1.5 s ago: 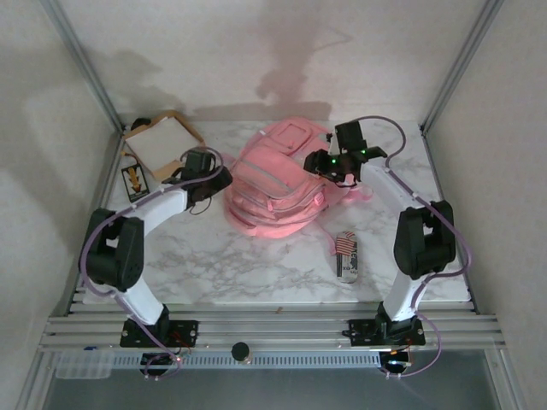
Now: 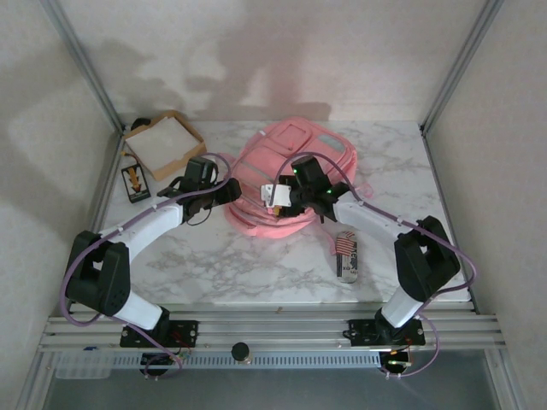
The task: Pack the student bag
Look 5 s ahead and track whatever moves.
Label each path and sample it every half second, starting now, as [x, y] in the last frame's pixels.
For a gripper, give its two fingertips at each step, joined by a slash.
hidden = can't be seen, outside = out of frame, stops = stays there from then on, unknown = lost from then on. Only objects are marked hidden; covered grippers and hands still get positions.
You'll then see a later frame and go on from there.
pink backpack: [288, 177] [288, 177] [289, 176] [289, 176] [289, 176] [289, 176] [286, 181] [286, 183] [286, 184] [284, 186] [281, 189]
robot's left gripper: [219, 194]/[236, 189] [218, 195]/[236, 191] [246, 197]/[257, 198] [260, 195]/[269, 197] [269, 194]/[275, 195] [270, 192]/[271, 192] [236, 183]/[237, 183] [237, 177]/[237, 177] [234, 181]/[234, 181] [234, 184]/[234, 184] [230, 187]/[231, 187]
robot's right gripper: [277, 208]/[277, 187] [277, 194]/[276, 189] [276, 191]/[276, 189] [276, 189]/[276, 187] [276, 188]/[276, 187] [277, 187]/[277, 186] [278, 191]/[279, 189] [285, 193]/[285, 191] [269, 209]/[273, 187] [252, 185]/[253, 180] [254, 188]/[254, 186]

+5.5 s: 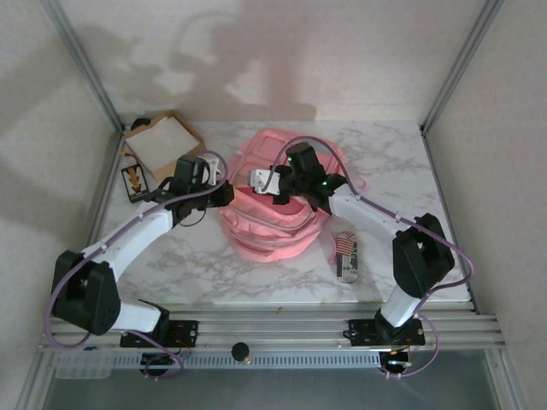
pink backpack: [279, 193] [278, 195] [280, 195] [289, 192] [293, 191] stops
flag-patterned pencil case: [346, 257] [346, 257] [346, 257] [348, 257] [349, 257] [349, 257] [352, 258] [361, 246] [362, 233] [350, 221] [335, 209]
robot's left gripper: [231, 191]/[231, 191] [240, 207]/[240, 207] [246, 215]/[247, 215] [281, 224]/[287, 223] [268, 221]/[282, 222] [265, 212]/[280, 215] [270, 200]/[290, 209] [277, 196]/[298, 213] [295, 200]/[307, 215] [305, 198]/[305, 199] [310, 191]/[311, 192]
robot's right gripper: [258, 187]/[258, 185] [259, 186]/[259, 184] [274, 203]/[282, 174] [334, 171]/[364, 175] [344, 241]/[371, 258] [335, 262]/[358, 280] [338, 264]/[355, 277] [348, 255]/[363, 266] [349, 237]/[364, 248] [339, 233]/[355, 242] [319, 220]/[334, 227]

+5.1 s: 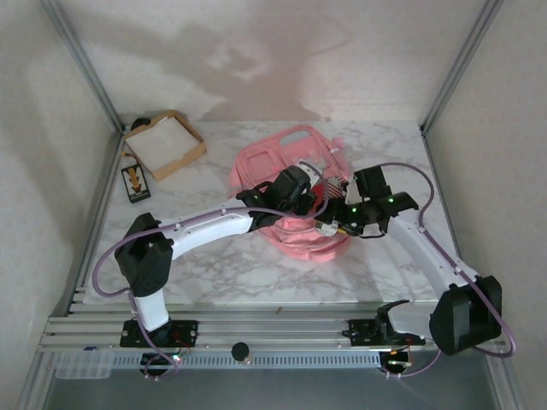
flag-patterned pencil case: [332, 207] [326, 204] [323, 207] [322, 208] [317, 205] hidden hidden hidden hidden hidden hidden
robot's left gripper: [310, 191]/[311, 192] [308, 187]/[309, 187] [309, 185]/[310, 185] [311, 186]/[312, 187] [311, 187]/[312, 188] [312, 186]/[313, 187] [320, 185]/[321, 185] [318, 183]/[319, 184] [315, 184]/[316, 184] [320, 189]/[332, 192] [271, 194]/[282, 190]
robot's right gripper: [316, 218]/[332, 226] [311, 217]/[329, 225] [309, 213]/[331, 223] [320, 211]/[337, 221] [316, 212]/[322, 218] [331, 205]/[336, 211] [323, 190]/[327, 199] [324, 186]/[329, 196] [313, 191]/[314, 193] [343, 198]/[350, 205] [296, 233]/[312, 237]

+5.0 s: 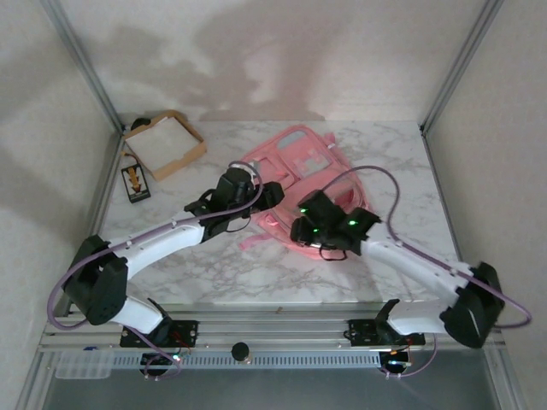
pink backpack: [303, 190] [303, 190] [303, 190] [303, 190] [303, 190] [286, 190] [279, 187] [277, 184] [276, 182] [269, 178] [262, 175]
robot's left gripper: [271, 194]/[282, 190] [266, 201]/[277, 196] [268, 202]/[278, 195] [286, 216]/[292, 209] [290, 211]/[290, 210] [256, 202]/[257, 201] [218, 194]/[228, 182] [249, 215]/[254, 203] [250, 201]/[250, 201] [237, 193]/[237, 193] [230, 189]/[230, 188]
robot's right gripper: [297, 233]/[312, 236] [291, 226]/[301, 228] [301, 227]/[302, 227] [302, 227]/[303, 228] [311, 227]/[312, 228] [327, 212]/[327, 212] [311, 208]/[312, 208] [310, 211]/[311, 212] [320, 202]/[321, 202] [310, 188]/[310, 188] [316, 181]/[324, 182]

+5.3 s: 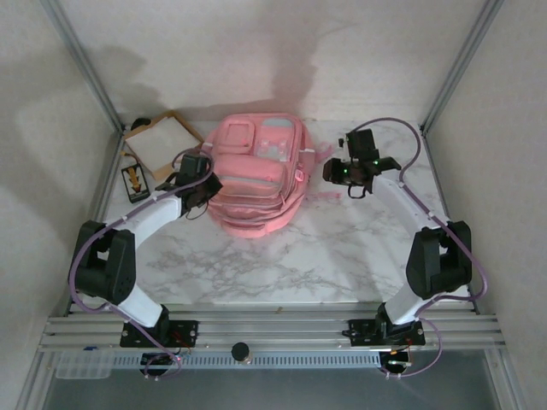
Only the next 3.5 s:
robot's left gripper: [213, 185]/[213, 185] [212, 181]/[212, 181] [210, 181]/[210, 181] [210, 181]/[210, 181] [210, 181]/[210, 180] [209, 181]/[209, 180] [209, 181]/[210, 180] [147, 190]/[174, 173]
robot's right gripper: [327, 173]/[337, 175] [285, 196]/[294, 193] [278, 200]/[284, 196] [274, 201]/[282, 197] [269, 205]/[276, 202] [280, 200]/[280, 200] [286, 184]/[292, 183] [362, 177]/[391, 185]

